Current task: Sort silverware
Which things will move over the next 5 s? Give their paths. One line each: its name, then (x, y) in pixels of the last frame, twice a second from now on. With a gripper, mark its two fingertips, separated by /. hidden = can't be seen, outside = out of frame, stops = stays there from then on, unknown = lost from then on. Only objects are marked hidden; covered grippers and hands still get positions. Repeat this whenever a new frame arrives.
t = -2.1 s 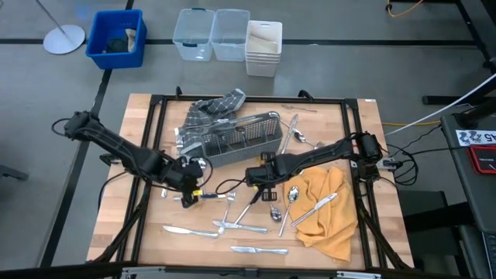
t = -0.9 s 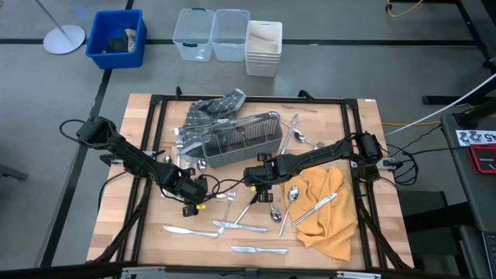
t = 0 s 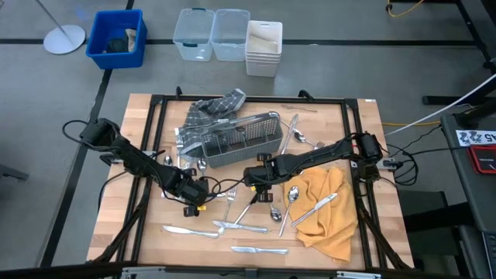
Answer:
silver knife: (200, 197) (200, 196) (200, 196) (201, 195) (202, 180) (202, 164) (203, 149) (211, 147) (218, 145) (225, 143) (226, 144)
robot's left gripper: (199, 194)/(199, 197) (199, 195)/(199, 196) (200, 194)/(200, 196) (202, 194)/(202, 196) (211, 192)/(211, 194) (213, 181)/(214, 183) (214, 153)/(215, 155) (215, 135)/(216, 137) (222, 137)/(223, 139) (226, 146)/(226, 148) (225, 146)/(226, 148)
robot's right gripper: (258, 182)/(258, 177) (258, 182)/(258, 177) (260, 182)/(260, 177) (262, 176)/(262, 171) (274, 163)/(274, 157) (279, 158)/(280, 153) (279, 157)/(280, 152) (275, 158)/(276, 153) (274, 158)/(275, 153) (275, 158)/(275, 153) (259, 159)/(261, 154)

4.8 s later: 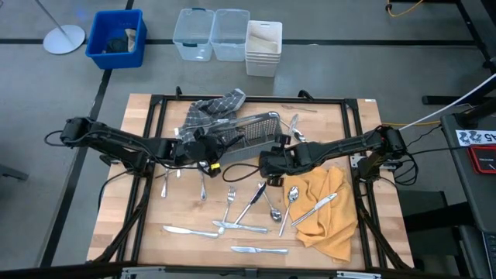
silver fork: (227, 210) (227, 210) (227, 210) (227, 210) (227, 210) (227, 210) (227, 210) (227, 210) (227, 209) (222, 201) (230, 172)
robot's left gripper: (225, 147)/(226, 149) (224, 147)/(225, 148) (223, 148)/(224, 150) (222, 145)/(225, 153) (218, 144)/(220, 151) (202, 160)/(204, 166) (199, 171)/(200, 177) stops
robot's right gripper: (267, 160)/(268, 155) (252, 155)/(254, 151) (251, 155)/(253, 151) (251, 161)/(252, 156) (249, 176)/(250, 172) (239, 183)/(240, 179) (234, 188)/(234, 184) (234, 189)/(234, 185) (230, 189)/(230, 189) (226, 180)/(226, 179) (230, 160)/(230, 160)

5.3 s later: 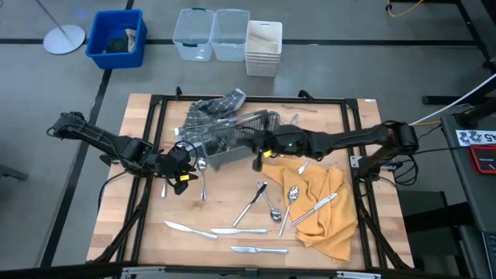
silver fork: (234, 155) (245, 143) (239, 141) (234, 143) hidden hidden hidden hidden hidden hidden hidden
robot's left gripper: (196, 171)/(198, 177) (196, 171)/(198, 177) (198, 172)/(200, 178) (205, 198)/(205, 205) (199, 216)/(198, 223) (195, 222)/(194, 229) (192, 225)/(190, 232) (194, 226)/(192, 233) (194, 226)/(191, 233) (192, 225)/(191, 229) (192, 225)/(192, 227)
robot's right gripper: (238, 139)/(238, 139) (247, 123)/(247, 123) (248, 131)/(248, 131) (244, 137)/(244, 133) (243, 138)/(245, 132) (237, 150)/(238, 144) (237, 164)/(237, 158) stops

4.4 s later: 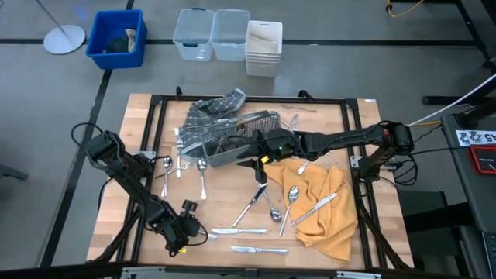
silver knife: (191, 230) (191, 225) (191, 220) (191, 214) (191, 204) (192, 185) (197, 162) (204, 155) (211, 148) (216, 146) (219, 147)
robot's left gripper: (193, 224)/(190, 230) (192, 226)/(191, 227) (193, 220)/(192, 222) (193, 213)/(192, 215) (191, 202)/(191, 204) (192, 182)/(192, 184) (196, 155)/(196, 157) (196, 135)/(195, 136) (199, 132)/(198, 133) (204, 137)/(202, 137) (208, 138)/(206, 139)
robot's right gripper: (237, 164)/(237, 158) (237, 164)/(237, 158) (237, 164)/(237, 158) (237, 164)/(237, 158) (237, 164)/(237, 158) (237, 164)/(237, 158) (237, 164)/(237, 158) (238, 165)/(238, 159) (247, 166)/(247, 160) (274, 136)/(276, 131) (285, 123)/(287, 119)

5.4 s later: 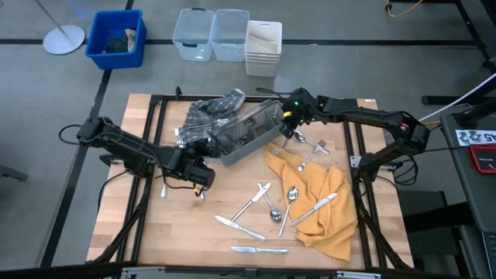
robot's left gripper: (208, 138)/(206, 139) (208, 140)/(207, 141) (206, 145)/(206, 145) (206, 150)/(206, 151) stops
robot's right gripper: (282, 126)/(285, 122) (277, 132)/(279, 128) (288, 121)/(291, 116) (298, 132)/(301, 128) (304, 142)/(307, 138) (312, 147)/(316, 146) (312, 153)/(317, 153) (312, 155)/(318, 155) (313, 157)/(318, 158) (311, 151)/(316, 153) (313, 150)/(318, 152)

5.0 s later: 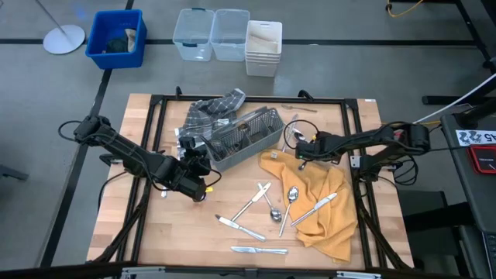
silver fork: (312, 156) (312, 156) hidden hidden hidden (293, 145) hidden (254, 137) (238, 129) (231, 132) (232, 136)
robot's left gripper: (206, 150)/(206, 151) (206, 150)/(206, 151) (206, 150)/(206, 151) (206, 150)/(206, 151) (205, 150)/(206, 151) (203, 148)/(203, 149) (203, 148)/(203, 149) (192, 148)/(193, 149) stops
robot's right gripper: (313, 150)/(318, 152) (313, 149)/(318, 150) (314, 148)/(315, 148) (310, 145)/(310, 145) (302, 138)/(303, 138) (294, 142)/(294, 142) (275, 126)/(275, 126) (249, 124)/(249, 124) (231, 122)/(231, 122) (227, 128)/(227, 128) (228, 131)/(230, 128)

